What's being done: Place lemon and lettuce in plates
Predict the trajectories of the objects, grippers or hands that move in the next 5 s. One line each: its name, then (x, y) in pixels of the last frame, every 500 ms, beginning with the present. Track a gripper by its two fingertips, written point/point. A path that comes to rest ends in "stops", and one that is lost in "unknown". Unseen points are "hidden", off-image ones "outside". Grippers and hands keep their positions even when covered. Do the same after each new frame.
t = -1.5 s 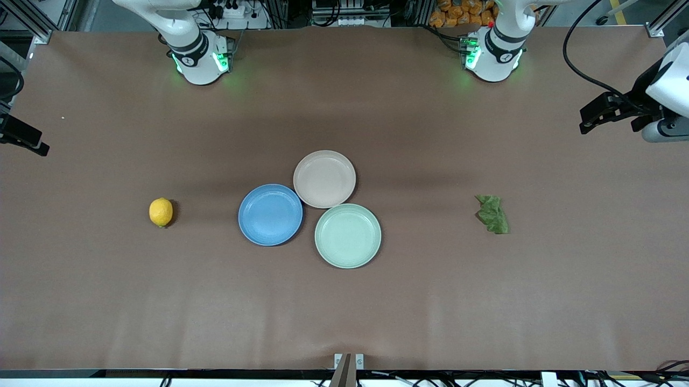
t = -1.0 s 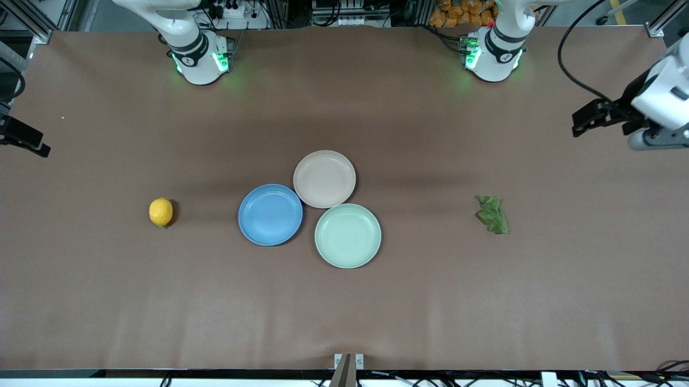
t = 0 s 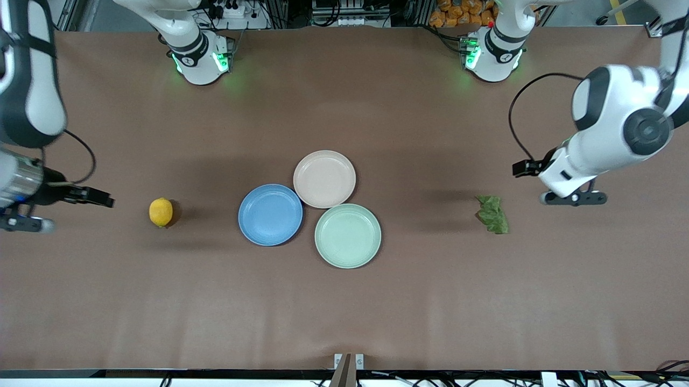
yellow lemon: (160, 212) (160, 212) (160, 212) (160, 212) (160, 212) (160, 212) (163, 209) (186, 211) (239, 210) (256, 216) (257, 215)
green lettuce leaf: (492, 214) (492, 214) (492, 214) (494, 215) (494, 215) (496, 216) (496, 219) (483, 220) (452, 216) (413, 205) (387, 195)
robot's left gripper: (517, 175)/(551, 174) (501, 187)/(532, 187) (493, 195)/(522, 195) (487, 201)/(515, 201) (484, 208)/(511, 208) (493, 210)/(500, 210) (496, 215)/(497, 215) (481, 214)/(482, 214) (451, 210)/(452, 209) (408, 194)/(409, 194) (371, 180)/(371, 180)
robot's right gripper: (78, 200)/(111, 204) (120, 204)/(149, 207) (136, 208)/(163, 211) (143, 207)/(169, 211) (146, 209)/(171, 212) (152, 209)/(169, 212) (153, 207)/(169, 209) (177, 207)/(195, 212) (233, 206)/(250, 213) (250, 211)/(266, 218) (250, 209)/(271, 218)

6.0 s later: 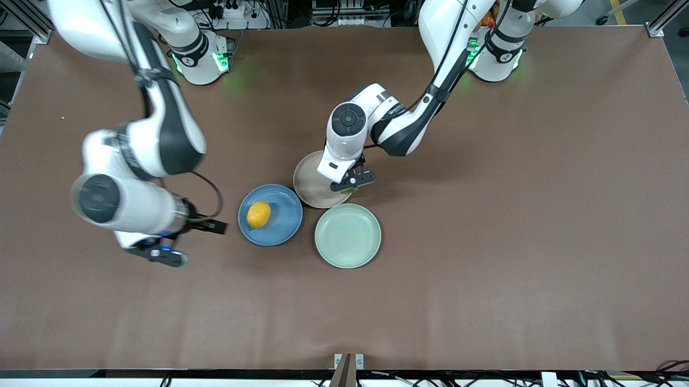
robot's left gripper: (339, 171)/(340, 171) (322, 180)/(343, 174) (377, 190)/(410, 179) (462, 192)/(498, 185) (538, 186)/(577, 181) (545, 172)/(588, 169) (551, 164)/(594, 161) (554, 157)/(598, 154) (557, 156)/(601, 151) (562, 152)/(607, 147) (563, 150)/(608, 145)
robot's right gripper: (188, 217)/(221, 227) (96, 202)/(133, 205) (48, 164)/(89, 166) (50, 154)/(95, 154) (41, 154)/(86, 153) (26, 154)/(72, 152) (23, 154)/(69, 152) (23, 154)/(69, 152) (21, 154)/(67, 152) (8, 154)/(55, 153) outside/(39, 149)

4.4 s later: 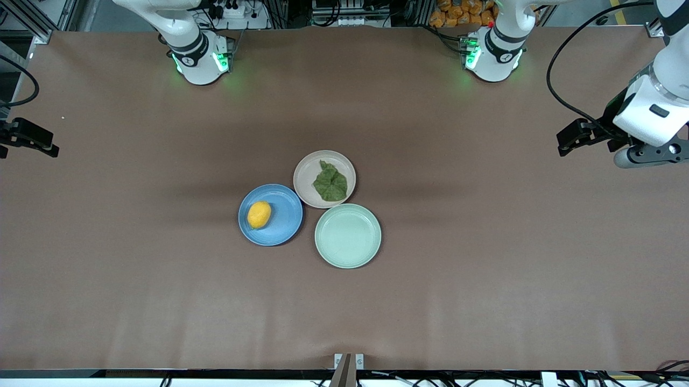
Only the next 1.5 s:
robot's right gripper: (8, 154)/(56, 153) outside/(40, 150) stops

